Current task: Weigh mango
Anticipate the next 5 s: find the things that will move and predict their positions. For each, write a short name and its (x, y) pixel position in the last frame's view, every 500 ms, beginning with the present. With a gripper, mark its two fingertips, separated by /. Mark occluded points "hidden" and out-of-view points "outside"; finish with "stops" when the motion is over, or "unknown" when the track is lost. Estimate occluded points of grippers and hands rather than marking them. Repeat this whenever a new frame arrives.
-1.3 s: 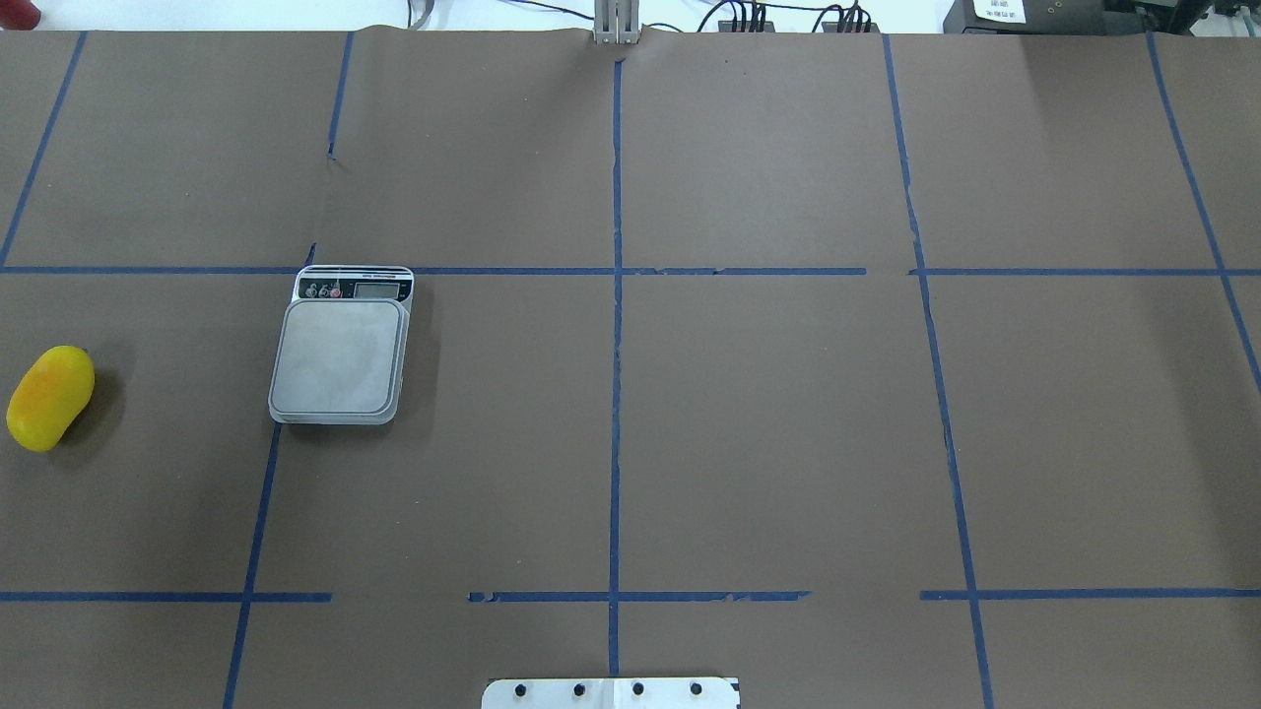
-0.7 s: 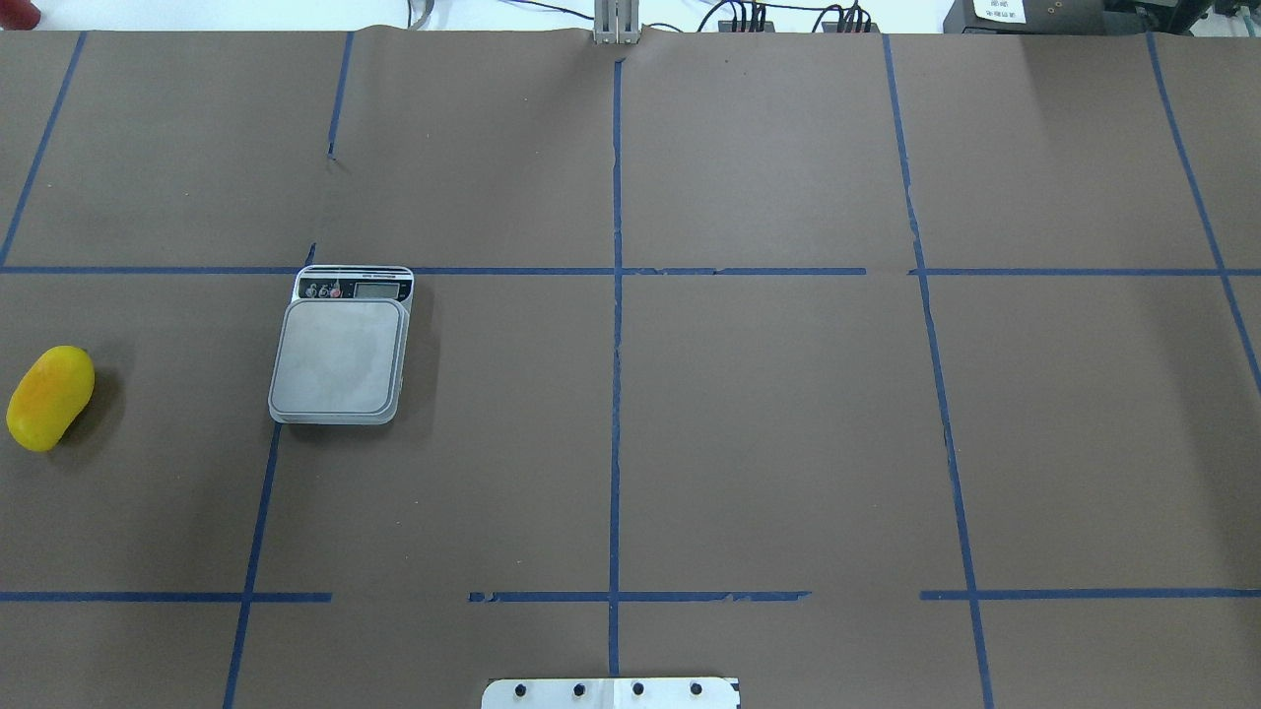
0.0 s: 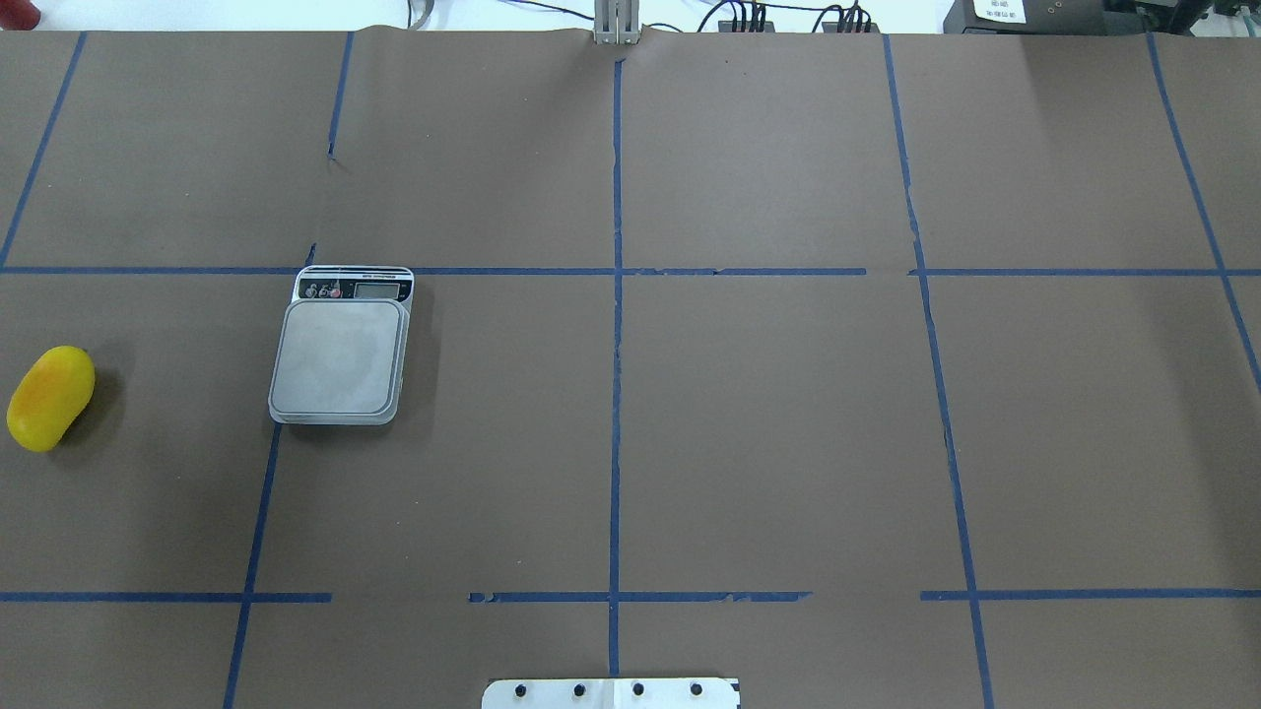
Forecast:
yellow mango: (49, 398) (49, 398) (52, 397) (59, 395) (67, 392) (198, 336) (339, 329) stops
robot's left gripper: outside outside/(37, 326) (9, 347)/(73, 376) (18, 370)/(79, 397) (77, 352)/(119, 368) (220, 280)/(267, 282) (318, 327)/(364, 328) (315, 334)/(369, 336) (257, 289)/(330, 292) (34, 239)/(106, 259) outside

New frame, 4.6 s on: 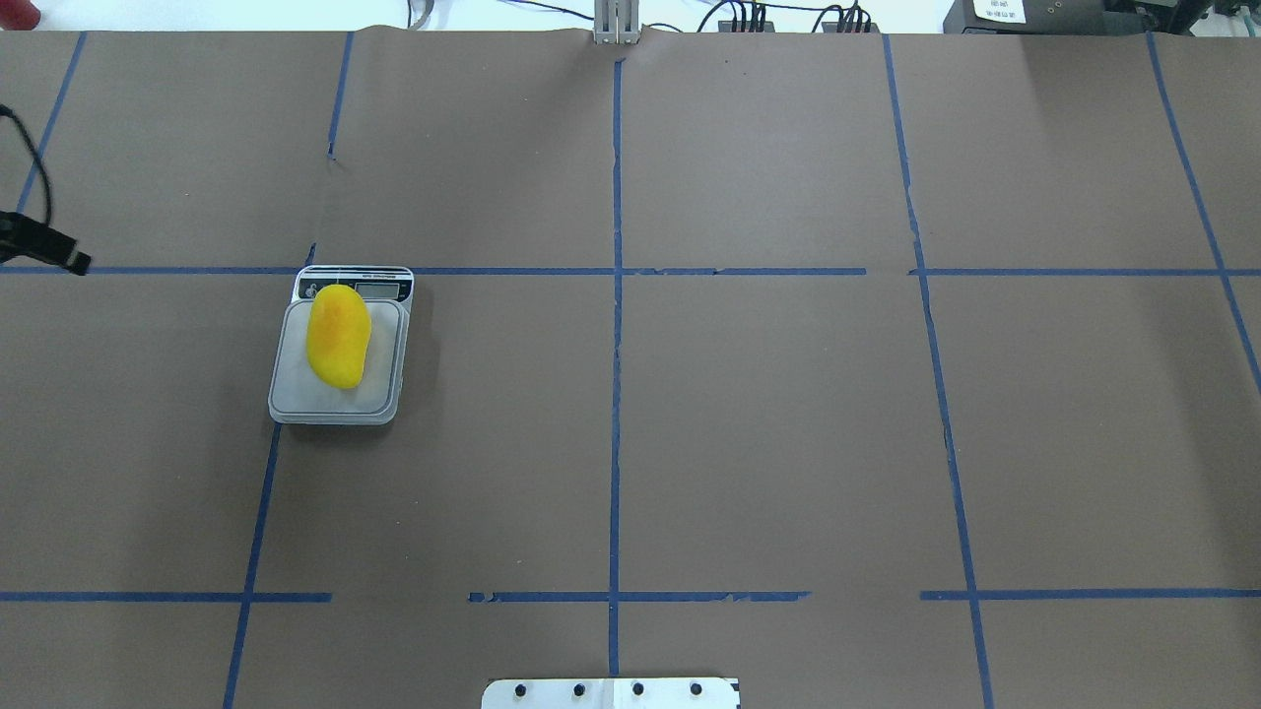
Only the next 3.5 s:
robot's left gripper: outside/(64, 257) outside outside outside outside stops

